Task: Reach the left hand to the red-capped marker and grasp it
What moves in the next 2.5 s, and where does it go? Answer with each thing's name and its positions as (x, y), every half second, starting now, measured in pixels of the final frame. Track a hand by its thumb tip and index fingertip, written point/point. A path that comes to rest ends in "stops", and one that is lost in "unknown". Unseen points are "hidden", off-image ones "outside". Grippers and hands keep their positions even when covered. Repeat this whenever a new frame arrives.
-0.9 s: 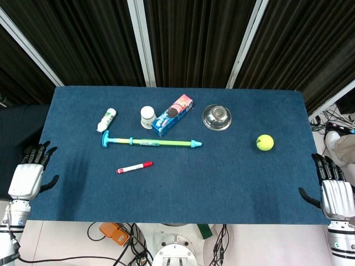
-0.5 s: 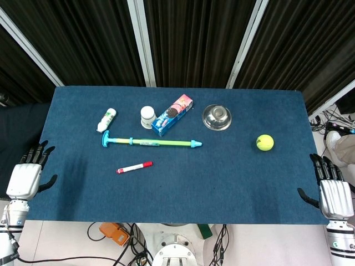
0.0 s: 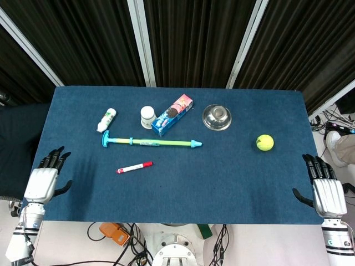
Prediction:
left robot hand: (71, 181)/(70, 152) (111, 182)/(114, 156) (127, 179)/(130, 157) (132, 177)/(133, 158) (130, 174)/(131, 159) (127, 170)/(129, 158)

